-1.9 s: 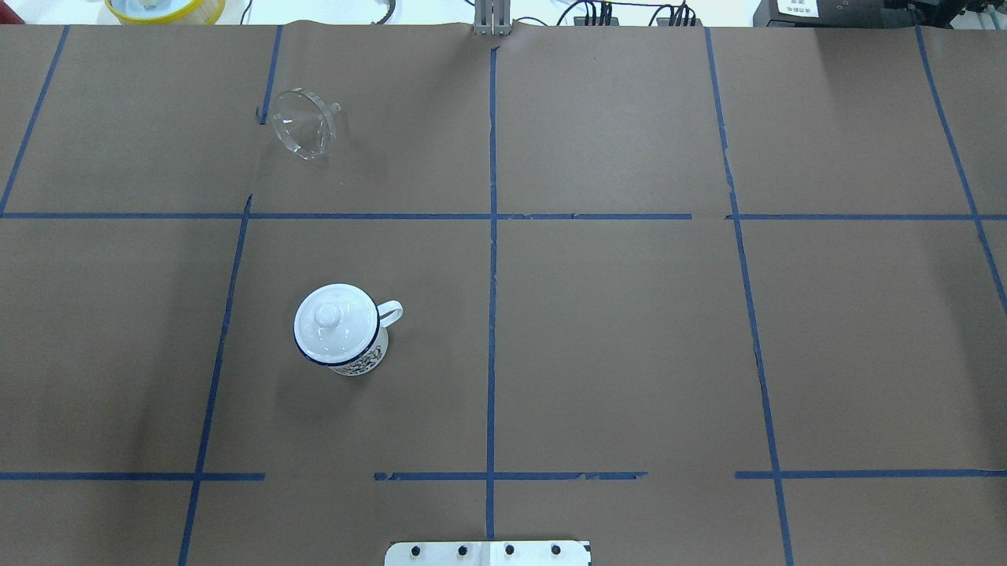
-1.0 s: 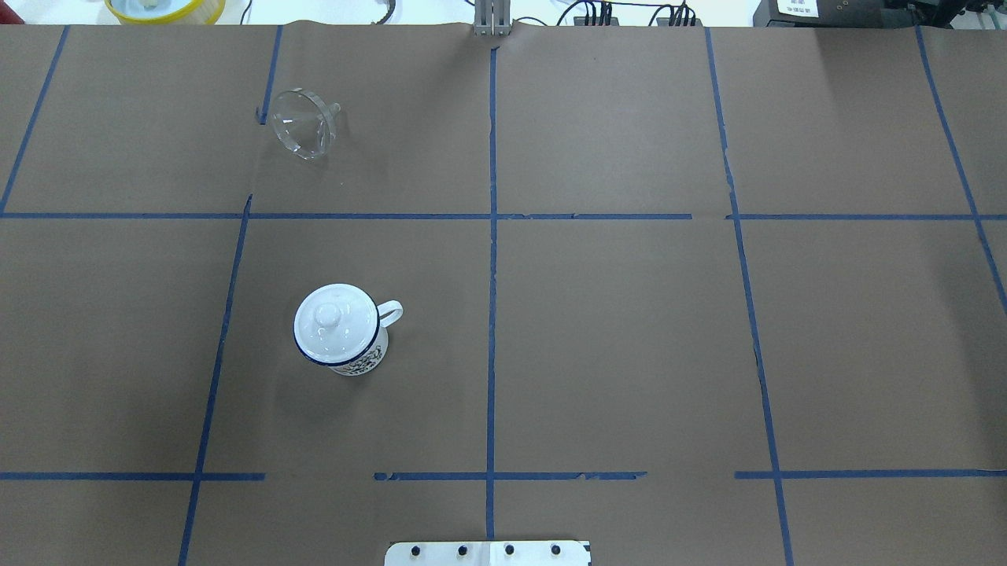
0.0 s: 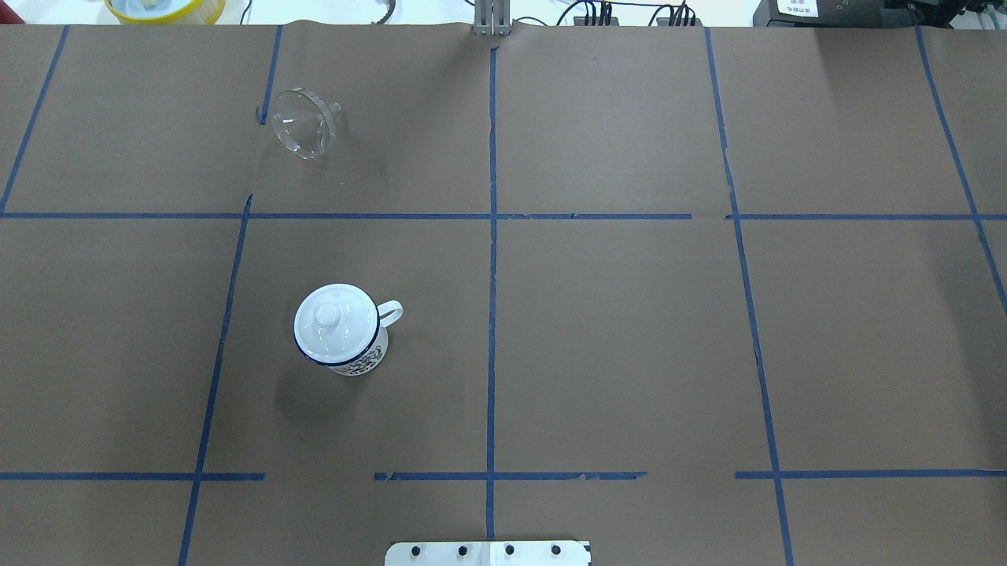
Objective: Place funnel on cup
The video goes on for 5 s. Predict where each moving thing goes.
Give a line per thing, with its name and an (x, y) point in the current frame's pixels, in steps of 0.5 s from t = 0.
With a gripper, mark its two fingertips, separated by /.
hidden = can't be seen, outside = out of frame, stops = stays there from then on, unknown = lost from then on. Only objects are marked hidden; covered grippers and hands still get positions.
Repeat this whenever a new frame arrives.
white round lid with knob: (335, 322) (335, 322) (335, 322) (335, 322) (335, 322) (335, 322) (335, 322) (337, 321) (293, 305) (256, 306) (248, 338)
robot's left gripper: outside (92, 174)/(152, 176) (232, 238)/(299, 230) (281, 281)/(349, 271) (292, 298)/(357, 290) (301, 308)/(361, 301) (304, 311)/(360, 305) (320, 311)/(346, 308) (295, 289)/(323, 286) (186, 299)/(215, 302) (192, 344)/(215, 345)

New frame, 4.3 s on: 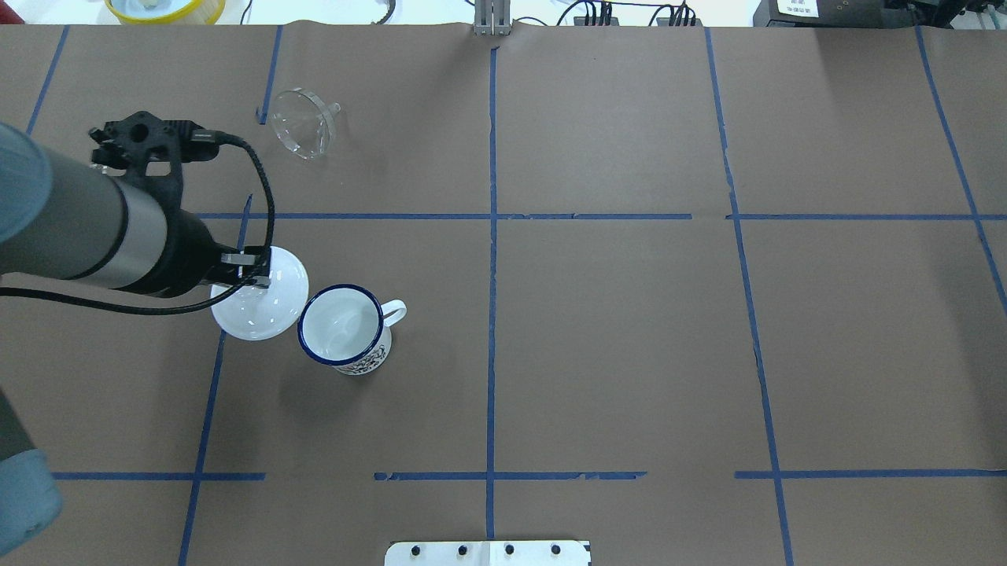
white round lid with knob: (260, 292) (251, 325) (243, 357) (235, 390) stops
robot's left gripper: (233, 280)/(262, 280) (176, 325)/(201, 327) (209, 368)/(232, 370) (216, 380)/(239, 382) (219, 382)/(242, 385) (214, 379)/(252, 383) (191, 328)/(252, 330) (208, 232)/(259, 204) (264, 166)/(291, 114) (293, 128)/(307, 75) (300, 123)/(313, 75)

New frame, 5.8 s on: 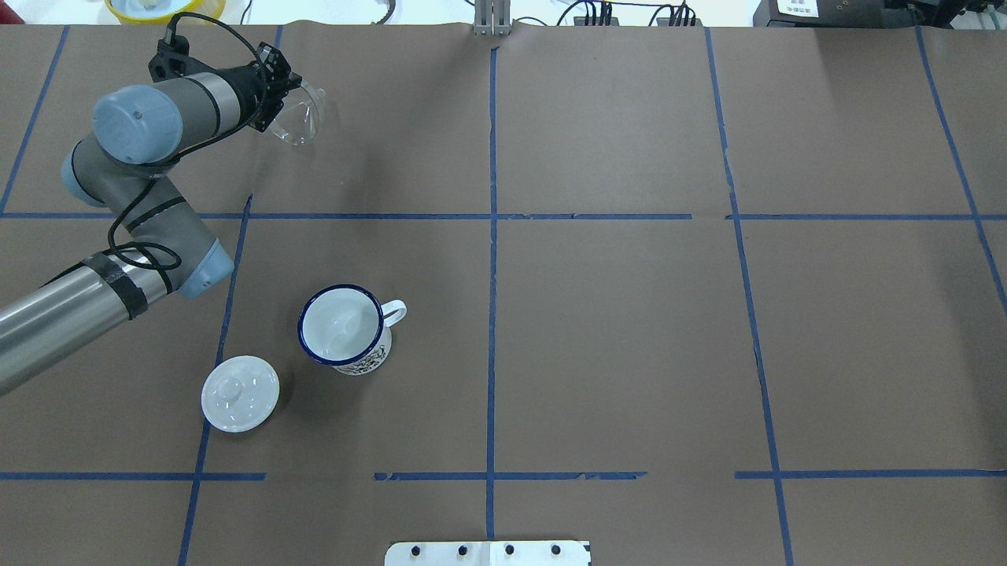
clear glass funnel: (293, 113) (301, 79) (310, 71) (276, 150) (288, 243) (338, 316) stops
robot's left gripper: (297, 82)/(298, 78) (303, 38)/(303, 36) (320, 25)/(321, 23) (304, 109)/(306, 107) (328, 218)/(331, 217) (366, 282)/(369, 281) (377, 288)/(379, 287) (367, 296)/(370, 295) (363, 308)/(387, 301) (317, 284)/(388, 269) (107, 156)/(181, 158)

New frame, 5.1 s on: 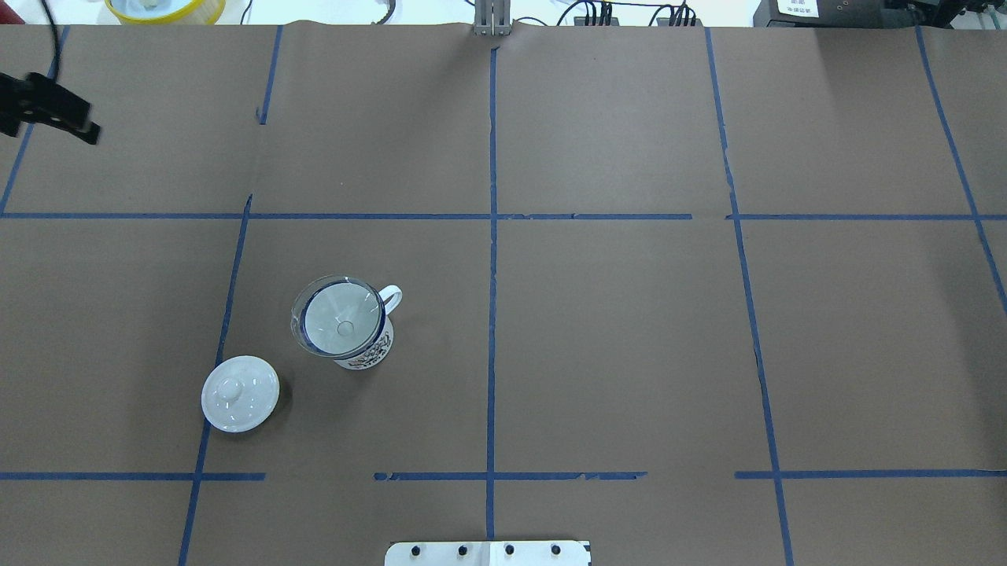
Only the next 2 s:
robot's left gripper: (22, 130)/(96, 138) outside outside outside outside

